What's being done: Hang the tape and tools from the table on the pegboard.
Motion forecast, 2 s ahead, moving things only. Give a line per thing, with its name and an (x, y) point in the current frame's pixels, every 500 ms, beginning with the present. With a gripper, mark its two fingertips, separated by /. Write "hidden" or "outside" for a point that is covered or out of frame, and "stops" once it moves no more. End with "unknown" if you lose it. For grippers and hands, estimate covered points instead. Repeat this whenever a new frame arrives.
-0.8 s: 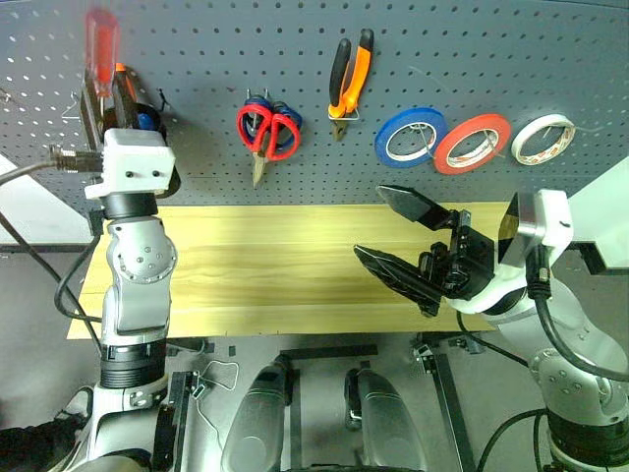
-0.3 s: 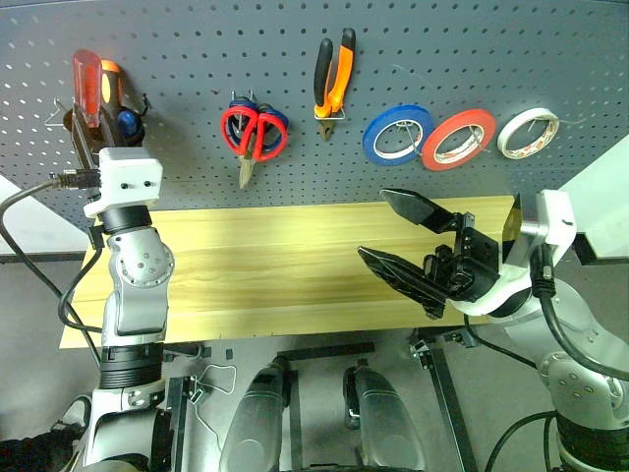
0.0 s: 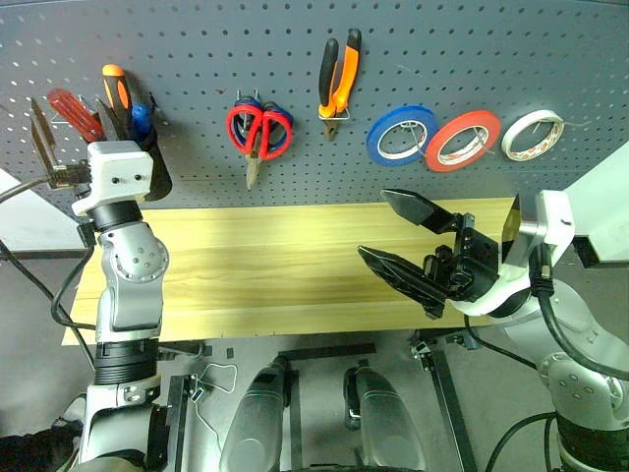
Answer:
red-handled screwdriver: (90, 127) (91, 119) (136, 165) (152, 191) (153, 199)
left gripper: (32, 97)/(97, 98) (90, 37)/(181, 51) (238, 169)/(285, 192) (273, 269)/(299, 291) (259, 309)/(283, 328)
right gripper: (379, 191)/(358, 247) (378, 195)/(356, 252) (390, 240)/(360, 277) (443, 299)/(404, 309) (448, 317)/(408, 323)

